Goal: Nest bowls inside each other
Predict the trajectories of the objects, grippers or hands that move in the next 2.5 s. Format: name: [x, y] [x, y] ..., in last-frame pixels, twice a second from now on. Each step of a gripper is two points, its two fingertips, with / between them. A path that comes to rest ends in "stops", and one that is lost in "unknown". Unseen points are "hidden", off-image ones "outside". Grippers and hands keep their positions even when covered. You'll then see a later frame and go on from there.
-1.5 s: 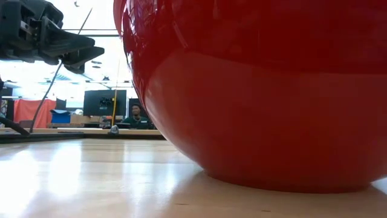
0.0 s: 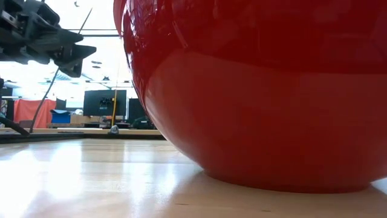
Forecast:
robot's left gripper: [94, 51]/[82, 40] [94, 42]/[82, 31] stops
robot's right gripper: [306, 34]/[300, 46] [300, 41]/[296, 52] stops

